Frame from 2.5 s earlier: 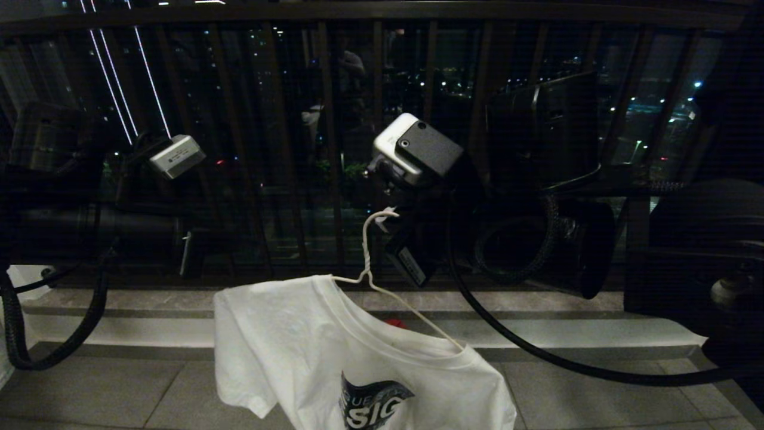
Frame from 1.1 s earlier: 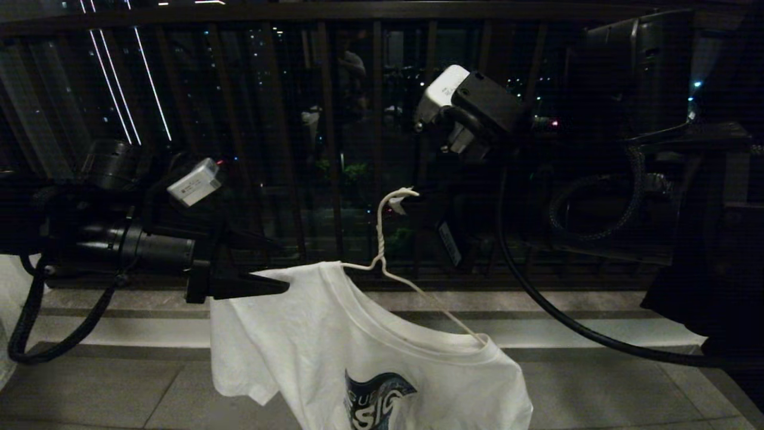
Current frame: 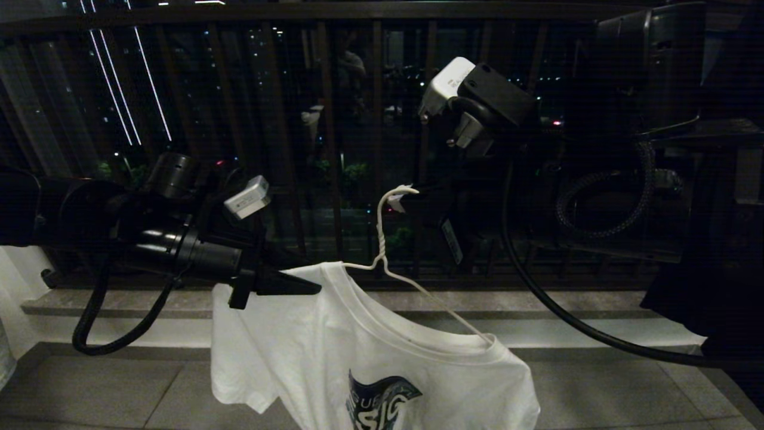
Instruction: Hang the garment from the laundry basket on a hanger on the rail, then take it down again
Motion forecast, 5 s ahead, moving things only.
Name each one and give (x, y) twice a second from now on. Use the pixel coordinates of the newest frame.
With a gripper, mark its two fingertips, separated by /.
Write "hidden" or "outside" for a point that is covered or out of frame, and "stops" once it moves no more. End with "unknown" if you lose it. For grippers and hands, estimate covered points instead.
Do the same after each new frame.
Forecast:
white printed T-shirt: (368, 356) (364, 350) (354, 343) (346, 340) (345, 340) (336, 336) (331, 338) (326, 340) (324, 341) stops
white wire hanger: (377, 282) (377, 266) (366, 252) (364, 252) (360, 249) (352, 238) (348, 236) (345, 234) stops
robot's left gripper: (317, 264)/(318, 284) (317, 272)/(317, 276) (316, 272)/(317, 275) (315, 270)/(316, 273) (312, 271)/(312, 273) (304, 266)/(304, 268) (289, 271)/(289, 274) (287, 272)/(287, 276) (286, 274)/(286, 278) (282, 276)/(282, 280) (278, 276)/(277, 280)
robot's right gripper: (396, 201)/(399, 198) (395, 201)/(398, 198) (387, 213)/(407, 189) (403, 205)/(443, 164) (462, 155)/(503, 124) (533, 207)/(534, 206) (547, 236)/(548, 236) (556, 227)/(557, 227) (567, 220)/(568, 220) (575, 213)/(576, 213) (577, 213)/(578, 212)

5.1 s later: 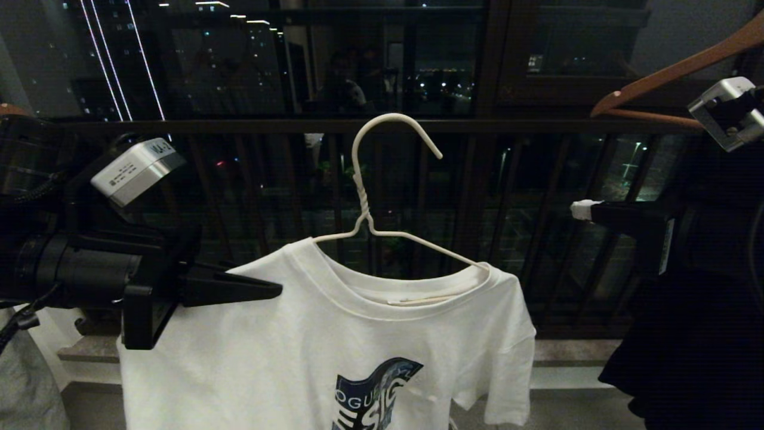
white printed T-shirt: (320, 344) (327, 347) (332, 350) (335, 352) (333, 357) (301, 361) (265, 352) (236, 322) (193, 310) (169, 294) (160, 288)
white wire hanger: (341, 231) (347, 238) (351, 244) (354, 248) (352, 259) (319, 262) (271, 241) (215, 196) (151, 189) (117, 154) (107, 138)
robot's left gripper: (278, 278)/(277, 282) (279, 281)/(279, 286) (284, 288)/(284, 293) (285, 288)/(285, 293) (283, 302)/(283, 307) (249, 317)/(249, 322) (198, 311)/(199, 316) (153, 292)/(155, 296) (79, 294)/(83, 297) (23, 259)/(29, 260) (57, 231)/(63, 232)
robot's right gripper: (577, 213)/(578, 212) (578, 214)/(579, 214) (578, 215)/(579, 214) (578, 215)/(579, 215) (583, 212)/(584, 211) (603, 192)/(604, 191) (606, 184)/(607, 184) stops

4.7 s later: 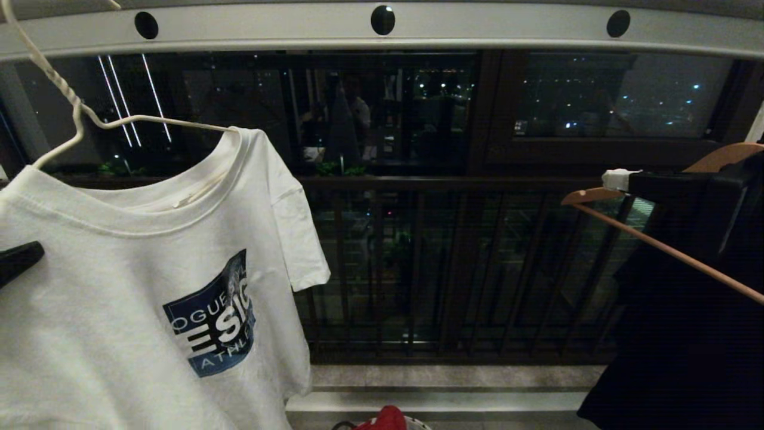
white printed T-shirt: (158, 287) (163, 288) (168, 290) (172, 294) (177, 299) (181, 304) (181, 307) (183, 305) (180, 305) stops
white wire hanger: (101, 137) (111, 139) (121, 141) (133, 147) (145, 153) (158, 160) (170, 160) (175, 158) (166, 159) (156, 159) (152, 159)
robot's left gripper: (38, 240)/(43, 242) (69, 217)/(75, 218) (75, 221)/(81, 221) (98, 232)/(103, 232) (101, 232)/(119, 233) (59, 230)/(119, 235) outside outside outside outside outside/(9, 423)
robot's right gripper: (606, 183)/(607, 183) (605, 184)/(606, 184) (605, 184)/(606, 184) (605, 184)/(606, 184) (606, 185)/(607, 184) (606, 184)/(607, 184) (603, 186)/(604, 186) (593, 186)/(595, 186) (583, 193)/(584, 193) stops

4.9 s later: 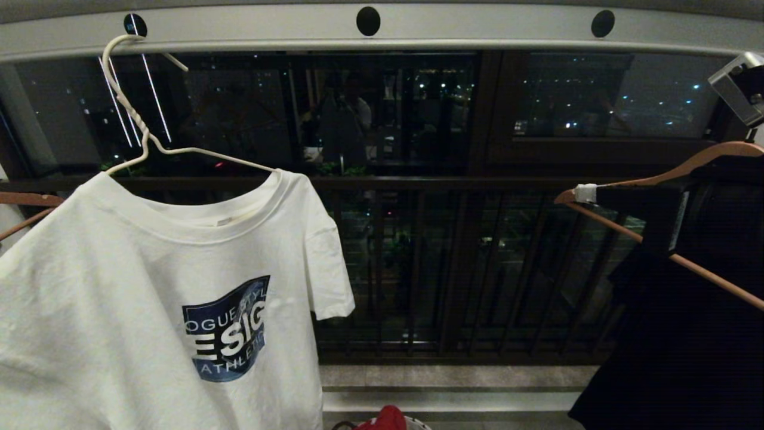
white printed T-shirt: (174, 306) (180, 305) (185, 305) (188, 307) (181, 305) (172, 305) (173, 307) (177, 308) (185, 306) (193, 303) (191, 305)
white wire hanger: (149, 160) (160, 158) (167, 159) (171, 160) (164, 159) (130, 167) (107, 174) (115, 173) (149, 167) (190, 159) (182, 159)
robot's left gripper: outside/(1, 429) outside/(12, 421) outside/(58, 423) (19, 388)/(68, 404) (47, 401)/(51, 402) outside outside outside outside outside outside
robot's right gripper: (580, 196)/(581, 196) (578, 203)/(579, 203) (583, 198)/(584, 198) (592, 194)/(593, 193) (595, 191)/(596, 191) stops

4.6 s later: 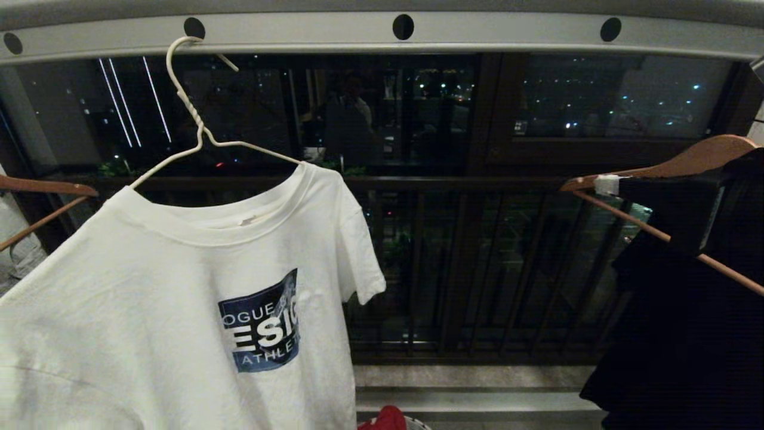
white printed T-shirt: (195, 302) (190, 306) (185, 309) (185, 317) (195, 315) (202, 309) (197, 309) (193, 309) (188, 309) (183, 314) (192, 312)
white wire hanger: (198, 158) (178, 159) (159, 161) (133, 170) (145, 170) (177, 161) (172, 161) (166, 161) (157, 162) (138, 167) (154, 166)
robot's right gripper: (599, 188)/(600, 188) (600, 188)/(601, 188) (612, 184)/(613, 184) (700, 172)/(701, 172) outside outside outside outside outside stops

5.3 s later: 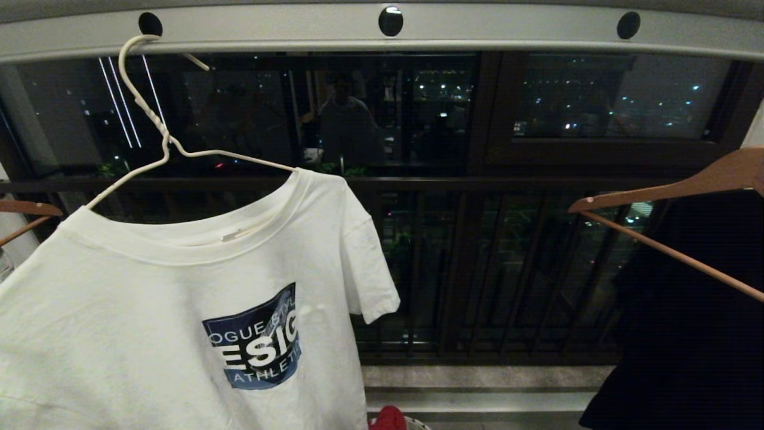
white printed T-shirt: (198, 309) (197, 304) (190, 303) (190, 307) (186, 311) (188, 312) (197, 308) (196, 304) (189, 302) (182, 303) (175, 303)
white wire hanger: (172, 164) (187, 157) (183, 155) (164, 159) (145, 164) (149, 166) (169, 161) (183, 157) (174, 155) (155, 155) (136, 155)
robot's left gripper: outside outside outside outside outside (37, 159)/(73, 173) (86, 156)/(138, 174) (137, 139)/(195, 157) (157, 143)/(213, 157) (169, 147)/(199, 155) (175, 144)/(179, 145)

